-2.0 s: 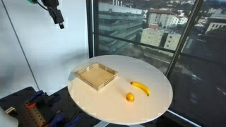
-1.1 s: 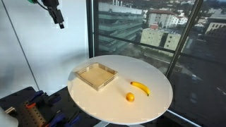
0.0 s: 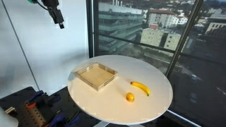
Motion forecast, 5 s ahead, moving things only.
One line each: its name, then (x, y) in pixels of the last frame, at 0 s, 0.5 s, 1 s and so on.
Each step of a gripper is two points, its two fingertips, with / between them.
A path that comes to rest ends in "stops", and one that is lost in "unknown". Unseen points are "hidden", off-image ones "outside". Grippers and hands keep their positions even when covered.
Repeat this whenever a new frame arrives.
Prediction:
gripper: (62, 29)/(57, 24) (62, 29)/(57, 24) (62, 29)/(57, 24) (61, 29)/(56, 25) (61, 30)/(56, 26) (65, 29)/(59, 25) (71, 30)/(65, 26) (80, 33)/(73, 29) (88, 35)/(81, 31) (96, 37)/(89, 33) (105, 40)/(97, 36)

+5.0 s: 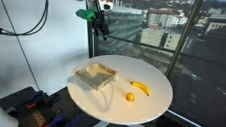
gripper: (105, 40)/(97, 36) (111, 45)/(103, 41) (111, 53)/(105, 48) (113, 59)/(107, 54) (114, 63)/(108, 57) (114, 63)/(108, 57) (114, 64)/(108, 58) (118, 63)/(111, 58) (123, 65)/(116, 60) (126, 68)/(120, 63) (129, 71)/(122, 65)

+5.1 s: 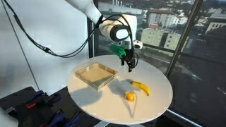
gripper: (129, 72)/(123, 66) (130, 75)/(124, 68) (130, 77)/(124, 71) (130, 79)/(124, 72) (132, 82)/(126, 75) (134, 85)/(128, 77) (133, 86)/(127, 79) (133, 90)/(128, 82) stops

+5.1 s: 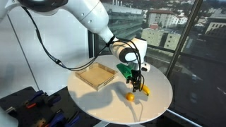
gripper: (134, 92)/(128, 84) (135, 92)/(129, 84) (135, 94)/(129, 86) (135, 95)/(129, 87) (134, 97)/(129, 89) (135, 98)/(129, 90) (135, 98)/(129, 90) (135, 99)/(129, 91) stops

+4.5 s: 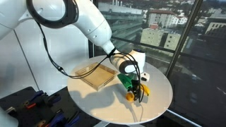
orange: (130, 97) (130, 97) (130, 97) (131, 97) (131, 97) (131, 97) (133, 93) (133, 89) (133, 84) (130, 79) (125, 76)
gripper: (135, 100)/(129, 92) (135, 100)/(129, 92) (135, 100)/(129, 92) (135, 101)/(129, 93) (134, 100)/(130, 94) (135, 99)/(131, 94) (136, 97)/(132, 91) (137, 91)/(132, 85) (136, 86)/(132, 81) (134, 81)/(130, 76) (128, 77)/(124, 72)

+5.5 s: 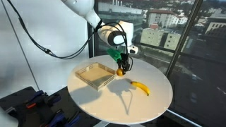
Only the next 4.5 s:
orange: (120, 72) (119, 72) (119, 72) (117, 71) (114, 68) (110, 65) (107, 62) (104, 62) (101, 61) (100, 62)
gripper: (124, 74)/(120, 70) (122, 74)/(118, 69) (122, 74)/(118, 70) (120, 73)/(116, 69) (117, 69)/(113, 65) (114, 66)/(109, 62) (110, 63)/(106, 60) (107, 62)/(102, 59) (104, 62)/(99, 59) (103, 63)/(98, 60)

